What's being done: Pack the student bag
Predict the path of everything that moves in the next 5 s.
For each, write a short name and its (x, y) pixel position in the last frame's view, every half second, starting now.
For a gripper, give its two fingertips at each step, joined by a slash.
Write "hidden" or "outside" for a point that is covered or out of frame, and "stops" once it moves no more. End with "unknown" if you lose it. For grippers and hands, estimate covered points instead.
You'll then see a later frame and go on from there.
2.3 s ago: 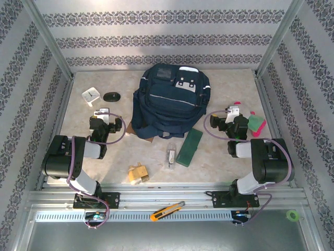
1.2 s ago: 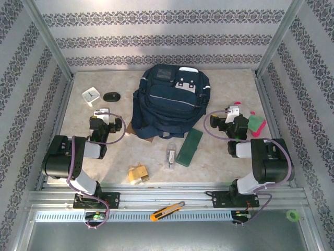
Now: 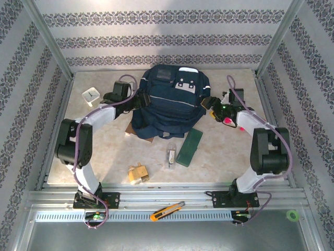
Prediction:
navy blue backpack: (171, 101) (166, 107) (161, 113) (157, 117) (156, 115) (153, 115) (149, 119) (148, 120) (146, 119) (148, 119) (154, 117)
robot's left gripper: (137, 103)/(148, 100) (144, 107)/(144, 107) (132, 108)/(132, 108) (132, 113)/(141, 118) (162, 119)/(165, 134) (168, 120)/(168, 120) (155, 110)/(155, 110) (151, 109)/(151, 109) (148, 107)/(148, 108) (147, 103)/(147, 104) (163, 105)/(163, 105)
robot's right gripper: (202, 104)/(209, 113) (191, 105)/(193, 108) (190, 103)/(194, 108) (196, 114)/(203, 118) (197, 115)/(204, 118) (198, 116)/(206, 119) (191, 120)/(199, 118) (181, 129)/(187, 123) (179, 128)/(183, 123) (181, 125)/(181, 125) (171, 134)/(171, 134)

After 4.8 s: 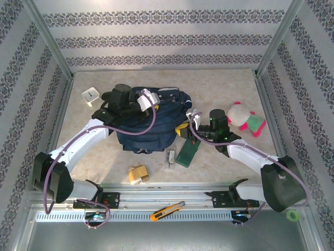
navy blue backpack: (150, 119) (156, 115) (159, 114) (160, 116) (160, 116) (157, 114) stops
robot's left gripper: (157, 105)/(158, 106) (168, 104)/(168, 105) (170, 106)/(170, 106) (170, 107)/(171, 107) (147, 102)/(155, 107) (155, 129)/(162, 131) (155, 133)/(162, 135) (153, 133)/(160, 134) (155, 131)/(155, 131) (154, 132)/(154, 132) (146, 133)/(146, 133)
robot's right gripper: (176, 130)/(176, 130) (167, 136)/(167, 136) (185, 119)/(193, 125) (178, 118)/(179, 119) (173, 111)/(173, 111) (169, 111)/(169, 111) (170, 111)/(170, 111) (166, 111)/(166, 111) (163, 111)/(163, 111) (164, 114)/(164, 114) (164, 115)/(164, 115)

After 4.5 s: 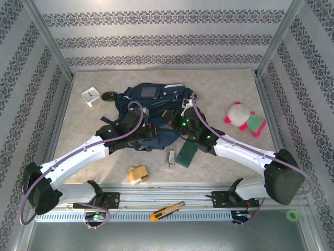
navy blue backpack: (156, 115) (156, 115) (157, 116) (157, 117) (157, 117) (159, 118) (162, 118) (166, 119) (171, 120) (173, 122) (174, 123)
robot's left gripper: (154, 132)/(154, 132) (146, 133)/(146, 133) (134, 129)/(134, 129) (141, 132)/(141, 132) (131, 129)/(131, 129) (139, 129)/(139, 129) (143, 134)/(143, 134) (138, 131)/(138, 131) (147, 137)/(147, 137) (154, 142)/(154, 142) (150, 139)/(150, 139)
robot's right gripper: (164, 114)/(164, 114) (164, 115)/(165, 115) (169, 114)/(169, 114) (168, 117)/(168, 117) (171, 117)/(171, 118) (172, 118)/(172, 118) (181, 121)/(181, 121) (184, 111)/(184, 111) (189, 122)/(198, 118) (161, 150)/(165, 139) (165, 139)/(165, 139)

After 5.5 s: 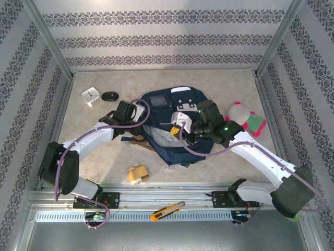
navy blue backpack: (176, 124) (176, 120) (176, 119) (177, 114) (178, 107) (182, 102) (184, 100) (184, 99) stops
brown and black book: (149, 132) (149, 132) (149, 132) (149, 132) (149, 132) (149, 132) (149, 132) (149, 132) (148, 131) (146, 129) (143, 127)
robot's left gripper: (138, 125)/(138, 125) (134, 94)/(145, 100) (152, 99)/(158, 113) (154, 104)/(154, 104) (161, 100)/(161, 100) (171, 95)/(175, 99) (146, 104)/(156, 109) (133, 133)/(139, 134) (133, 133)/(135, 133) (133, 130)/(135, 130) (129, 132)/(135, 131)
robot's right gripper: (171, 133)/(171, 133) (162, 104)/(162, 104) (159, 105)/(159, 105) (177, 114)/(183, 102) (190, 109)/(191, 109) (210, 98)/(211, 97) (180, 114)/(190, 111) (155, 135)/(163, 138) (152, 138)/(161, 144) (147, 132)/(153, 137) (149, 132)/(150, 133)

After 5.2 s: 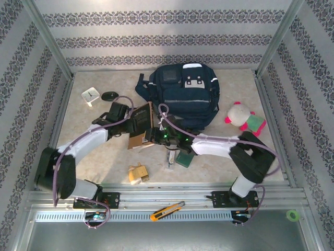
brown and black book: (142, 126) (155, 109) (158, 105) (156, 106) (160, 111) (164, 124) (167, 124) (169, 125) stops
robot's left gripper: (125, 127)/(134, 125) (123, 104)/(135, 101) (145, 102)/(158, 99) (147, 98)/(153, 95) (145, 99)/(147, 100) (157, 119)/(158, 121) (159, 117)/(160, 120) (158, 108)/(160, 116) (147, 112)/(151, 131) (155, 117)/(157, 137) (157, 127)/(157, 129)
robot's right gripper: (145, 135)/(147, 135) (166, 120)/(168, 119) (164, 119)/(167, 118) (161, 119)/(163, 118) (163, 124)/(177, 114) (175, 119)/(188, 107) (175, 138)/(179, 122) (181, 127)/(181, 127) (184, 131)/(184, 131) (182, 129)/(182, 129) (182, 129)/(187, 119)

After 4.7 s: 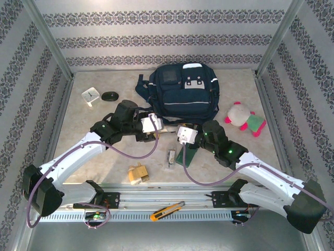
navy blue backpack: (184, 96) (184, 96) (184, 96) (184, 96) (184, 96) (184, 96) (184, 96) (175, 101) (164, 107) stops
brown and black book: (170, 127) (171, 121) (175, 107) (177, 110) (177, 112) (204, 108) (220, 111) (221, 114) (222, 114) (227, 111) (208, 119)
dark green pencil case: (189, 147) (189, 147) (189, 147) (189, 147) (189, 147) (189, 147) (189, 147) (188, 153) (185, 160) stops
robot's left gripper: (157, 120)/(159, 134) (152, 124)/(153, 126) (155, 110)/(156, 113) (158, 112)/(158, 115) (158, 112)/(158, 115) (150, 97)/(159, 112) (178, 99)/(181, 117) (177, 112)/(177, 112) (167, 113)/(167, 113) (165, 93)/(165, 93) (164, 86)/(164, 86)
robot's right gripper: (182, 129)/(182, 129) (194, 118)/(209, 104) (199, 119)/(210, 108) (190, 122)/(192, 111) (191, 118)/(191, 118) (212, 109)/(213, 109) (226, 118)/(227, 119) (225, 124)/(226, 125) (225, 119)/(226, 120) (231, 117)/(231, 118) (205, 125)/(206, 126)

